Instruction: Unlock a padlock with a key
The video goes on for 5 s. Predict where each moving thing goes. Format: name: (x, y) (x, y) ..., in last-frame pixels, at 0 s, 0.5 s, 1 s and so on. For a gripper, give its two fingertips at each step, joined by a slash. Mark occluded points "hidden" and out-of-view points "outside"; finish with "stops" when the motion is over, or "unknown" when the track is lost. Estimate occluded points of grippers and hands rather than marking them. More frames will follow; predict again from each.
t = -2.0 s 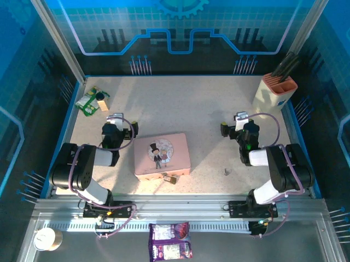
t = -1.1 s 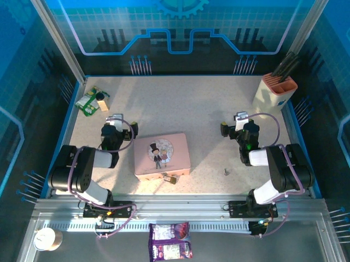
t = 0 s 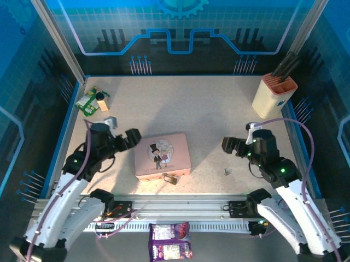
small metal key: (226, 172) hidden hidden hidden hidden hidden hidden hidden (185, 155) (179, 154) (176, 153)
robot's left gripper: (119, 138)/(137, 132) (141, 154)/(160, 154) (139, 156)/(158, 155) (139, 156)/(158, 155) (139, 156)/(157, 154) (138, 155)/(157, 154) (139, 155)/(157, 154) (140, 155)/(158, 153) (152, 145)/(169, 142) (167, 143)/(177, 141) (171, 142)/(179, 141)
robot's right gripper: (228, 139)/(247, 144) (224, 164)/(239, 167) (225, 173)/(232, 175) (225, 173)/(231, 174) (227, 172)/(233, 174) (228, 171)/(231, 173) (227, 169)/(228, 169) (225, 166)/(226, 166) (194, 154)/(195, 154) (183, 153)/(184, 152) (181, 152)/(181, 152)

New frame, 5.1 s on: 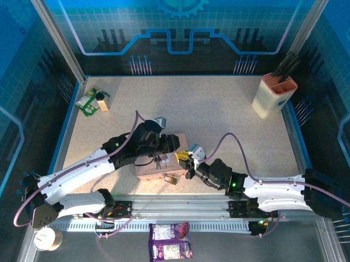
small metal key: (175, 153) (171, 153) (168, 154) (167, 154) (171, 141) (177, 130) (185, 132) (188, 132) stops
robot's left gripper: (171, 142)/(178, 140) (167, 145)/(173, 144) (167, 145)/(170, 145) (168, 144)/(169, 144) (164, 124)/(164, 124) (177, 120)/(177, 120) (186, 122)/(186, 122) (189, 124)/(189, 124) stops
robot's right gripper: (180, 152)/(180, 152) (174, 151)/(175, 151) (173, 152)/(173, 152) (172, 152)/(172, 152) (185, 134)/(196, 129) (193, 135)/(198, 136) (190, 131)/(191, 130) stops

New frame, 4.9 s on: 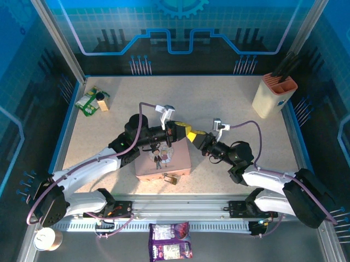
small metal key: (188, 133) (190, 134) (199, 136) (204, 142) (207, 144) (208, 146) (208, 147) (203, 148) (185, 150) (184, 148) (183, 147)
brass padlock: (170, 179) (170, 179) (170, 179) (170, 179) (171, 173) (171, 162) (172, 152) (173, 145) hidden hidden hidden
pink tin box: (162, 156) (162, 156) (162, 156) (162, 156) (164, 149) (166, 138) (168, 127) (168, 121) stops
robot's left gripper: (190, 126)/(191, 126) (184, 123)/(190, 127) (150, 126)/(168, 128) (144, 158)/(162, 168) (143, 164)/(160, 174) (147, 157)/(159, 167) (155, 135)/(165, 143) (156, 132)/(170, 137) (177, 144)/(184, 144) (183, 143)/(187, 143) (185, 142)/(185, 142)
robot's right gripper: (189, 131)/(189, 131) (192, 134)/(193, 134) (203, 138)/(203, 138) (211, 145)/(211, 145) (212, 145)/(212, 145) (213, 146)/(213, 146) (213, 149)/(213, 149) (207, 151)/(207, 150) (189, 150)/(189, 150) (187, 148)/(187, 147) (187, 147)/(187, 147)

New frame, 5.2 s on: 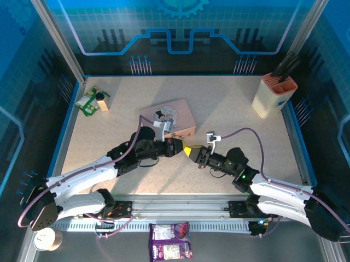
small metal key: (183, 146) (184, 145) (184, 144) (184, 144) (184, 144) (184, 143) (185, 142) (194, 146) (201, 154) stops
robot's left gripper: (185, 142)/(186, 142) (185, 139)/(186, 139) (183, 137)/(184, 137) (184, 138)/(184, 138) (184, 137)/(184, 137) (185, 137)/(185, 137) (181, 139)/(186, 140) (162, 141)/(173, 141) (166, 144)/(177, 146) (168, 145)/(178, 146) (171, 146)/(179, 147)
robot's right gripper: (187, 147)/(187, 146) (187, 145)/(188, 145) (188, 145)/(189, 145) (187, 145)/(188, 145) (187, 144)/(187, 144) (187, 144)/(187, 144) (189, 144)/(189, 144) (203, 149)/(203, 149) (206, 155)/(206, 155) stops

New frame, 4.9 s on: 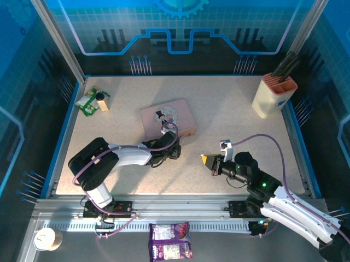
small metal key: (201, 155) (200, 155) (200, 155) (199, 155) (196, 159) (189, 162) (181, 161) (179, 160) stops
pink tin box: (168, 121) (168, 121) (168, 121) (167, 122) (165, 125) (164, 126) stops
robot's left gripper: (170, 146)/(178, 147) (174, 145)/(179, 146) (174, 146)/(180, 147) (176, 146)/(179, 146) (171, 151)/(173, 151) (173, 152)/(174, 152) stops
robot's right gripper: (206, 156)/(206, 156) (205, 156)/(206, 156) (205, 156)/(206, 156) (205, 156)/(206, 156) (203, 162)/(203, 162) (193, 165)/(193, 165) (181, 161)/(182, 162) (181, 161)/(181, 161) (183, 164)/(183, 165) (181, 162)/(181, 162) (181, 161)/(181, 161)

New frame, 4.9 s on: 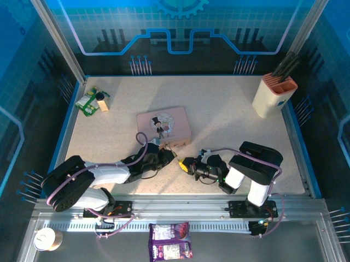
robot's right gripper: (181, 161)/(181, 161) (181, 161)/(181, 161) (181, 161)/(181, 162) (181, 161)/(181, 161) (181, 159)/(181, 160) (180, 158)/(180, 158) (181, 158)/(181, 159) (188, 159)/(190, 165) (180, 156)/(186, 158) (181, 170)/(188, 163) (177, 166)/(181, 160)

